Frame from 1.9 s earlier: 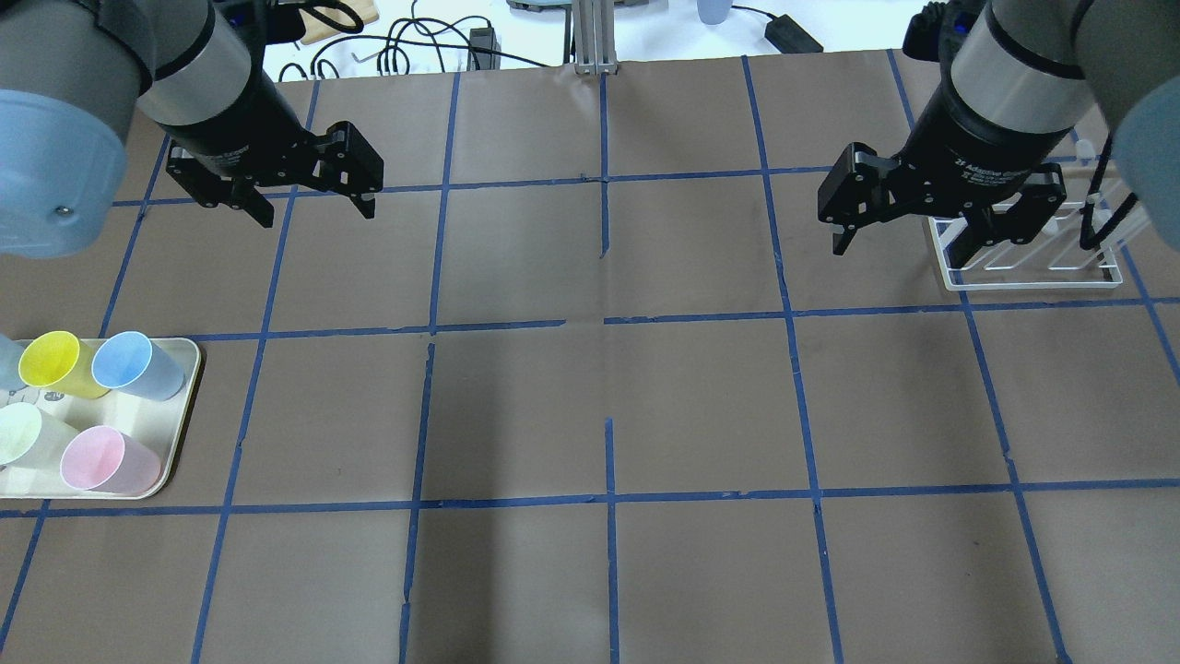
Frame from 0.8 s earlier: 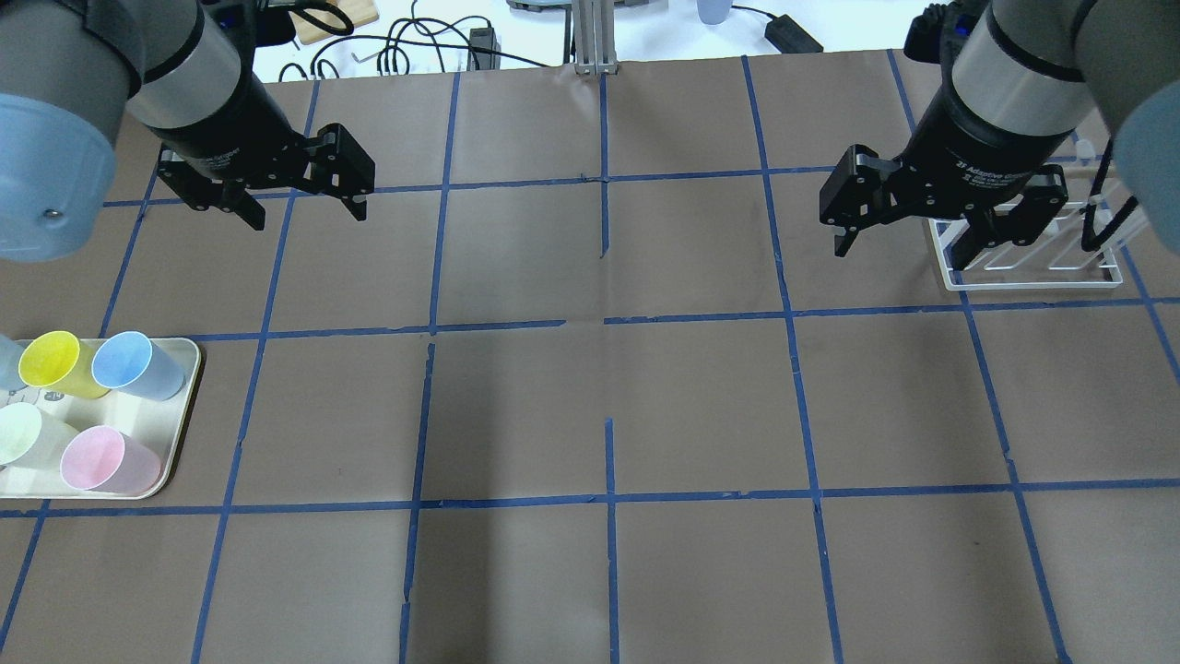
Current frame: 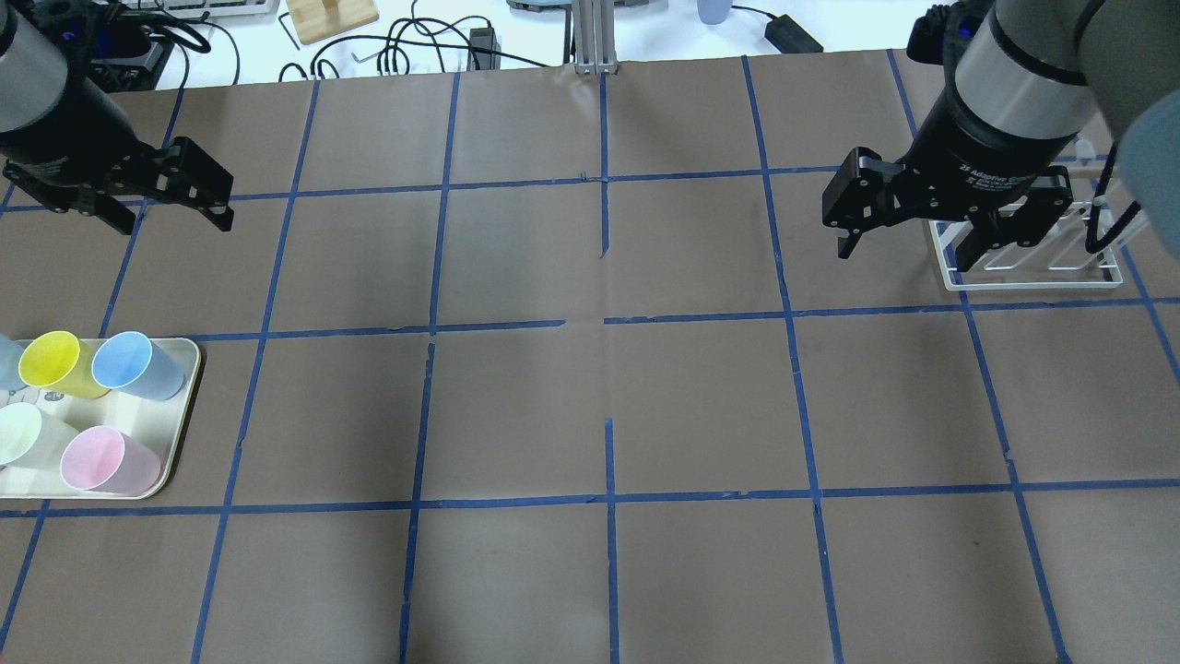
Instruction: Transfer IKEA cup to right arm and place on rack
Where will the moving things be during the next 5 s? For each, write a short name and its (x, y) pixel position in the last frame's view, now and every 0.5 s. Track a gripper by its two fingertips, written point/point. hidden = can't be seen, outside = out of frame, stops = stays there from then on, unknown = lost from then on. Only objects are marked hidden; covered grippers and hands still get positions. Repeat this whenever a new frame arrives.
robot's left gripper: (100, 232)/(191, 230) outside/(57, 291) outside outside outside outside outside outside/(6, 443) (2, 433)/(6, 438) outside outside
robot's right gripper: (848, 252)/(954, 265) (853, 255)/(959, 267) (847, 250)/(953, 263) (806, 242)/(907, 263) (788, 226)/(886, 251) (733, 196)/(822, 234) (675, 164)/(753, 216) (668, 108)/(733, 180) (626, 87)/(670, 179) (607, 73)/(625, 178) (609, 56)/(611, 172)

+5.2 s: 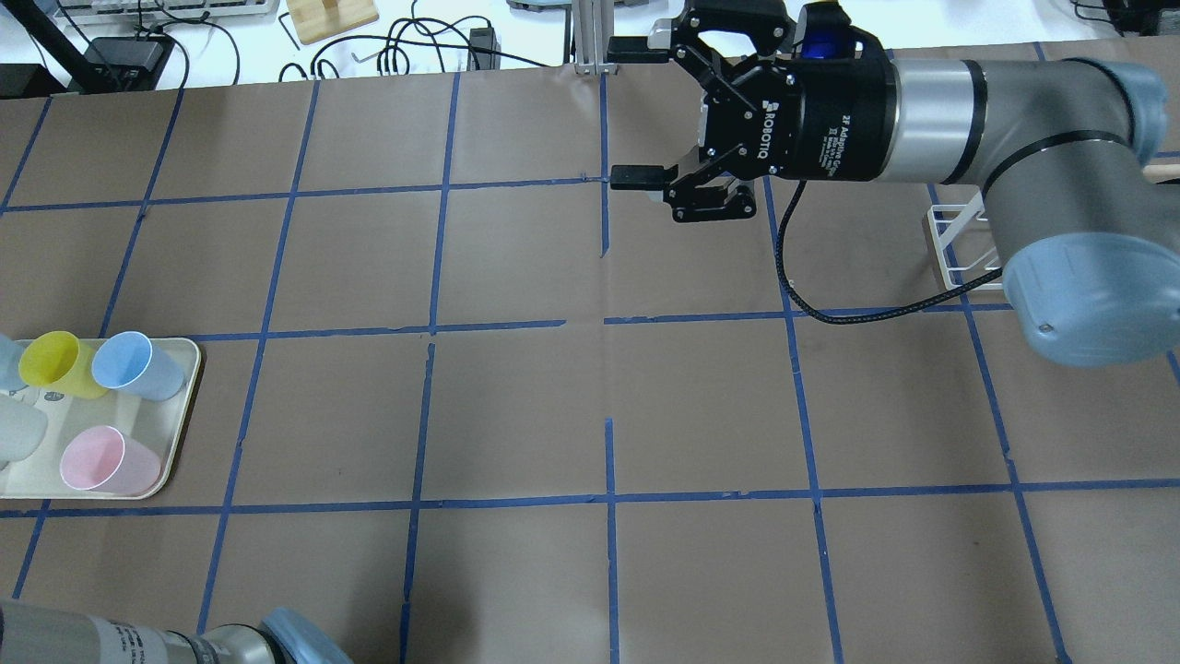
white plastic cup: (2, 430) (117, 288) (221, 190) (321, 134) (406, 137) (471, 142) (503, 140) (510, 142) (509, 144) (508, 147) (530, 114)
robot's left gripper: outside (100, 294)/(100, 294) (217, 208)/(217, 207) (310, 149)/(309, 147) (403, 174)/(403, 172) (455, 180)/(455, 178) (489, 177)/(489, 174) (495, 175)/(495, 172) (495, 174)/(495, 171) (493, 190)/(489, 148) (467, 201)/(455, 107)
robot's right gripper: (607, 58)/(609, 173) (605, 54)/(607, 161) (594, 72)/(596, 175) (581, 79)/(582, 182) (566, 83)/(567, 187) (552, 93)/(556, 196) (544, 88)/(546, 194) (532, 93)/(536, 196) (525, 99)/(529, 189) (522, 101)/(526, 184) (529, 91)/(531, 175)

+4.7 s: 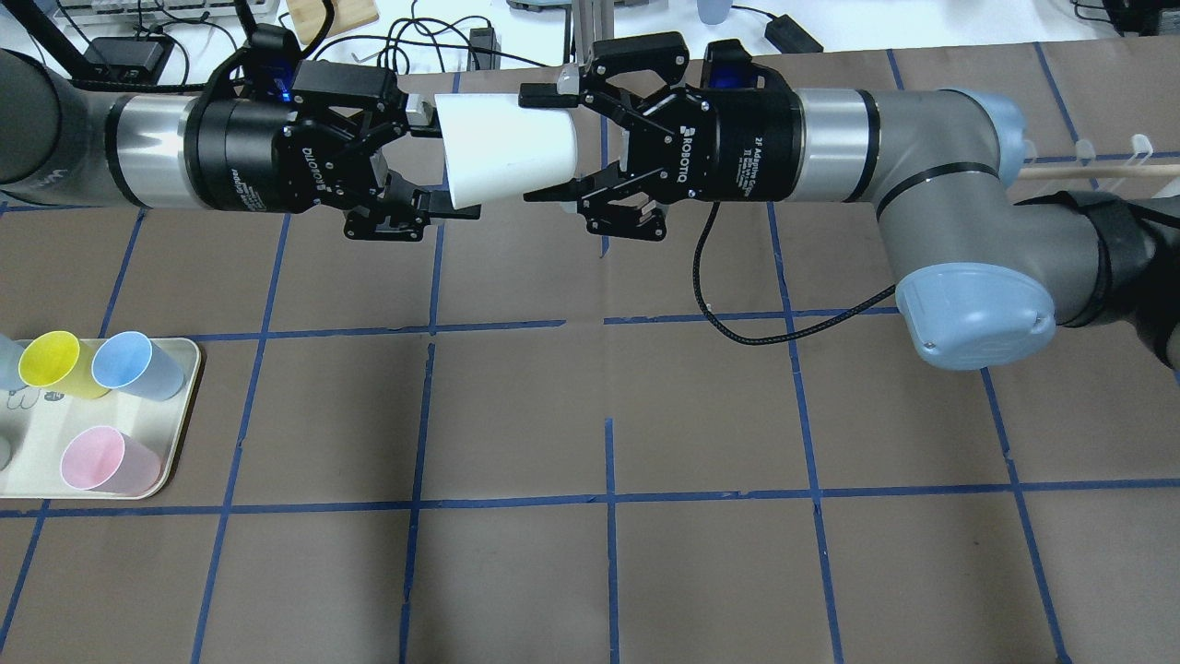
white plastic cup: (507, 148) (544, 93) (584, 86) (624, 109) (725, 199) (854, 243) (984, 234) (1059, 226) (1073, 218) (1067, 213) (1061, 214)
robot's left gripper: (485, 198)/(477, 129) (453, 195)/(443, 99) (377, 224)/(397, 130) (302, 263)/(369, 211) (314, 241)/(400, 215) (301, 219)/(392, 207) (296, 205)/(389, 197) (295, 202)/(387, 194) (307, 203)/(398, 191) stops
robot's right gripper: (523, 101)/(526, 183) (543, 64)/(541, 153) (618, 4)/(607, 97) (647, 75)/(657, 147) (711, 167)/(746, 217) (846, 235)/(907, 259) (964, 223)/(1037, 222) (1038, 216)/(1105, 207) (1051, 211)/(1113, 202) (1044, 202)/(1103, 194) (1039, 204)/(1098, 195)

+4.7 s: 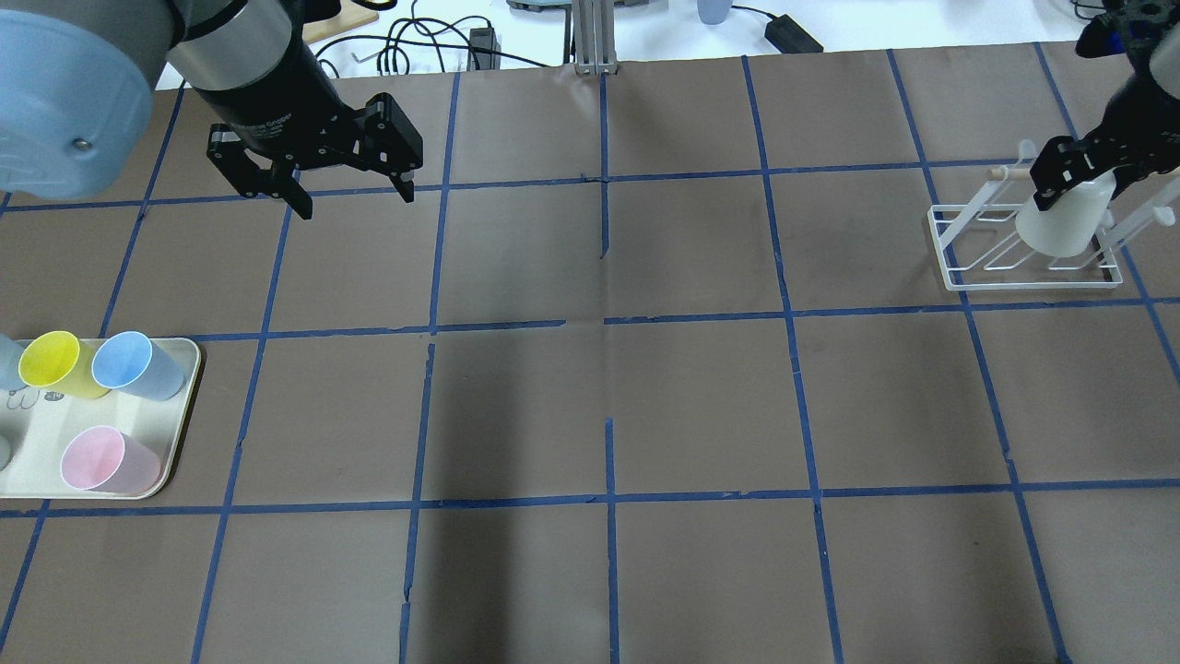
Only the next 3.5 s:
white plastic cup: (1066, 212) (1058, 216) (1050, 220) (1045, 230) (1041, 237) (1033, 242) stops
robot's right gripper: (1043, 202)/(1102, 193) (1037, 205)/(1094, 197) (1026, 213)/(1081, 206) (1026, 221)/(1079, 214) (1022, 225)/(1077, 219) (1024, 216)/(1100, 208) (1033, 202)/(1120, 199) (909, 215)/(1004, 220)

